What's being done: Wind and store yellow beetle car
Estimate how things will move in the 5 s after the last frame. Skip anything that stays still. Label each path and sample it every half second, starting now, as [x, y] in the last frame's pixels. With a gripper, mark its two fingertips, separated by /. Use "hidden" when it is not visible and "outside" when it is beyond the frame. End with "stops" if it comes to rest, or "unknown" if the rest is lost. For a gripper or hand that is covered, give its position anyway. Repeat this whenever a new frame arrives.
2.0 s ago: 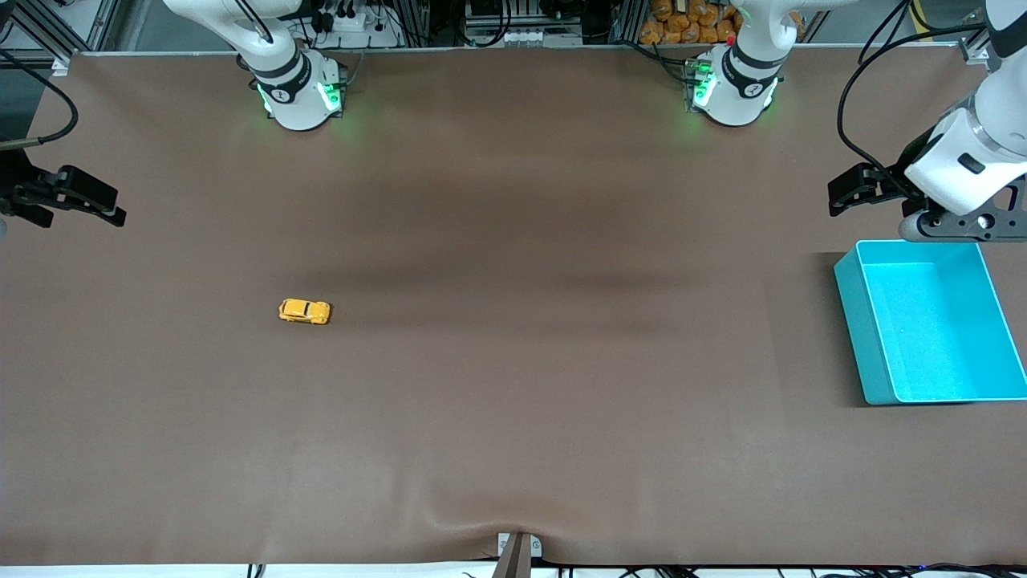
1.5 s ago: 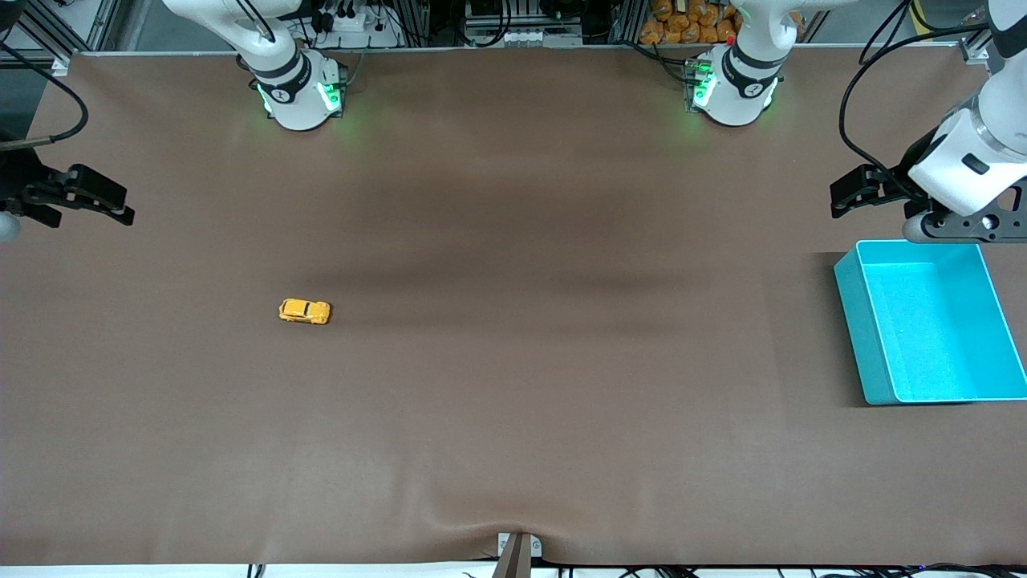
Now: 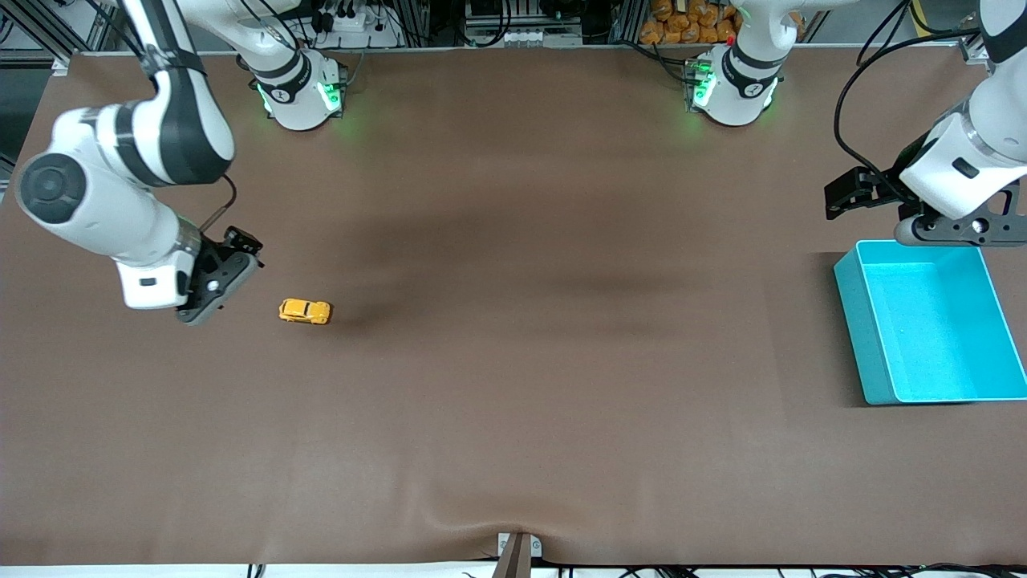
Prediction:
yellow toy beetle car: [305, 311] [305, 311] [305, 311] [305, 311] [305, 311] [303, 311] [287, 310] [263, 308] [240, 307] [216, 305] [204, 303]
robot's right gripper: [218, 303]/[256, 265] [248, 308]/[274, 267] [276, 317]/[294, 276] [294, 323]/[304, 287] [302, 321]/[309, 295] [302, 317]/[307, 301] [286, 317]/[291, 301] [261, 317]/[266, 300] [237, 316]/[242, 300] [214, 315]/[219, 298] [197, 315]/[203, 294]

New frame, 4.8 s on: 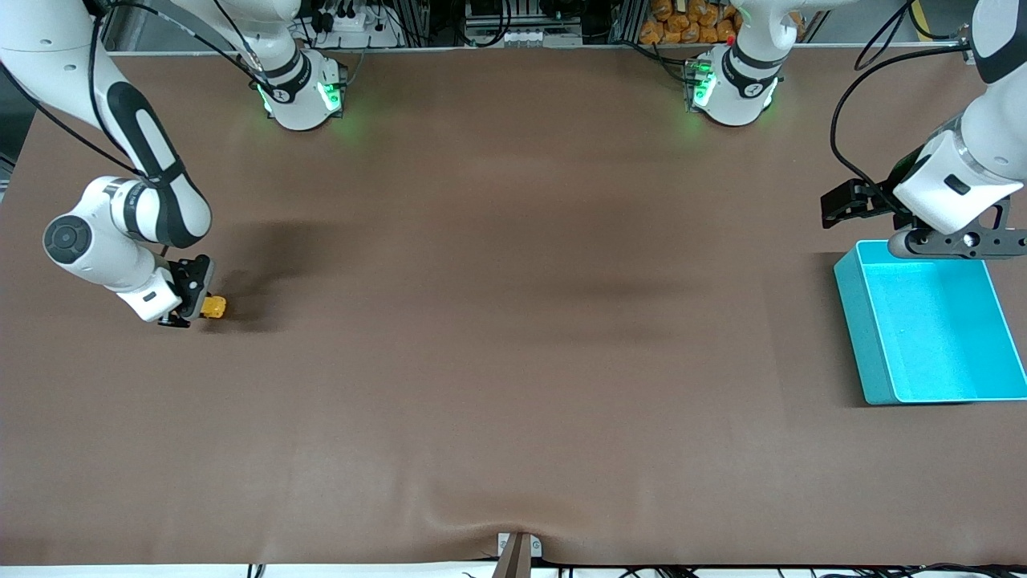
yellow toy beetle car: [201, 303] [210, 303] [343, 324] [626, 346] [781, 356] [818, 356] stops
robot's left gripper: [828, 220]/[893, 221] [826, 221]/[892, 222] [825, 225]/[889, 226] [828, 226]/[893, 227] [831, 228]/[896, 228] [882, 240]/[943, 231] [938, 258]/[988, 240] [904, 303]/[948, 281] [879, 340]/[916, 307] [861, 367]/[879, 325] [838, 387]/[837, 342]
robot's right gripper: [198, 315]/[204, 296] [183, 322]/[193, 292] [119, 326]/[132, 282] [52, 327]/[70, 277] outside/[22, 278] outside/[8, 272] outside/[24, 276] outside/[69, 268] [53, 273]/[123, 257] [70, 242]/[138, 235] [77, 239]/[142, 234]

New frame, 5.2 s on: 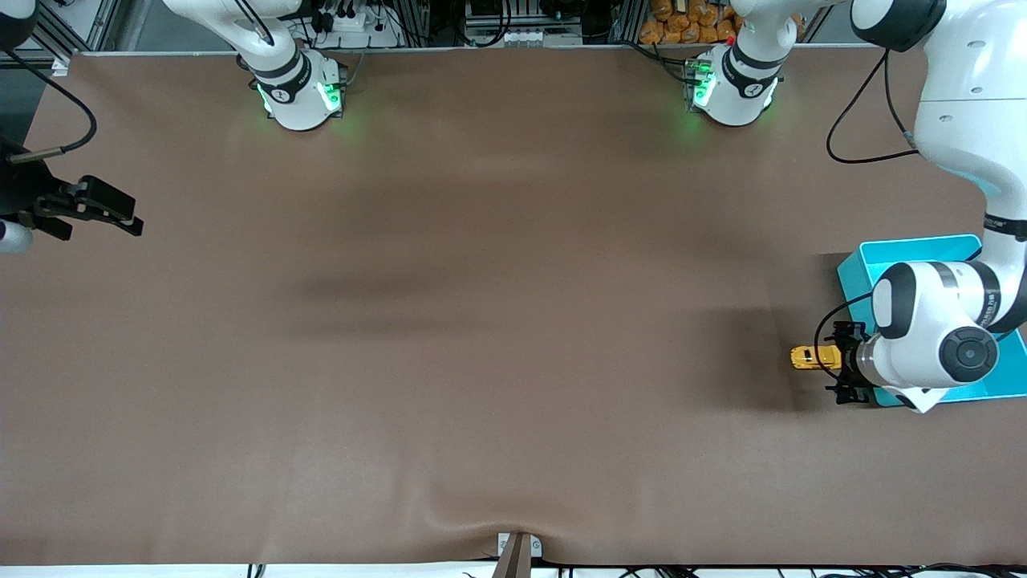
yellow toy beetle car: [818, 356] [818, 356] [829, 365] [845, 377] [879, 373] [920, 362] [961, 351] [970, 344] [963, 338] [951, 335] [940, 332]
robot's left gripper: [829, 383]/[827, 339] [819, 381]/[817, 338] [818, 370]/[815, 349] [840, 386]/[838, 364] [883, 403]/[878, 380] [903, 384]/[904, 360] [953, 358]/[965, 337] [957, 345]/[978, 333] [954, 333]/[978, 327] [934, 332]/[957, 330] [910, 324]/[932, 323]
robot's right gripper: [71, 234]/[137, 229] [68, 232]/[134, 228] [68, 231]/[135, 230] [67, 233]/[133, 233] [66, 233]/[133, 233] [62, 233]/[129, 233] [53, 232]/[121, 233] [46, 232]/[114, 234] [43, 232]/[111, 234] [26, 230]/[94, 235] [19, 229]/[87, 234]

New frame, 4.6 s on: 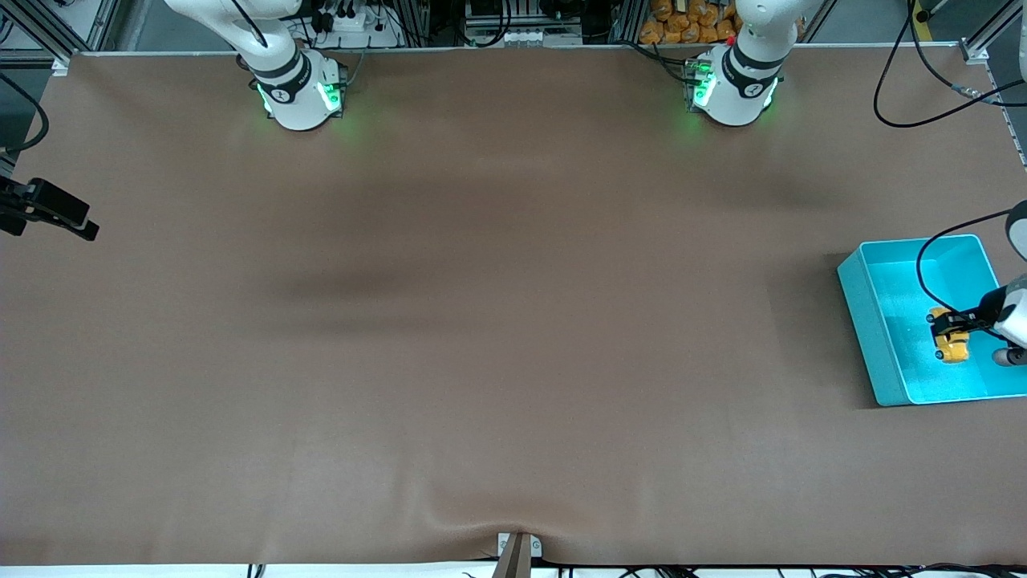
yellow toy beetle car: [948, 334] [938, 331] [928, 329] [918, 326] stops
robot's left gripper: [934, 331]/[957, 329] [909, 322]/[931, 321] [912, 322]/[950, 320] [935, 324]/[989, 320] [894, 306]/[952, 298] [863, 257]/[925, 249] [859, 221]/[925, 216] [872, 200]/[939, 195] [879, 199]/[946, 193] [873, 198]/[941, 193] [870, 196]/[938, 192]
robot's right gripper: [24, 230]/[92, 234] [18, 229]/[86, 234] [16, 229]/[84, 234] [10, 228]/[78, 234] [4, 227]/[73, 233] outside/[65, 232] outside/[60, 232] stops

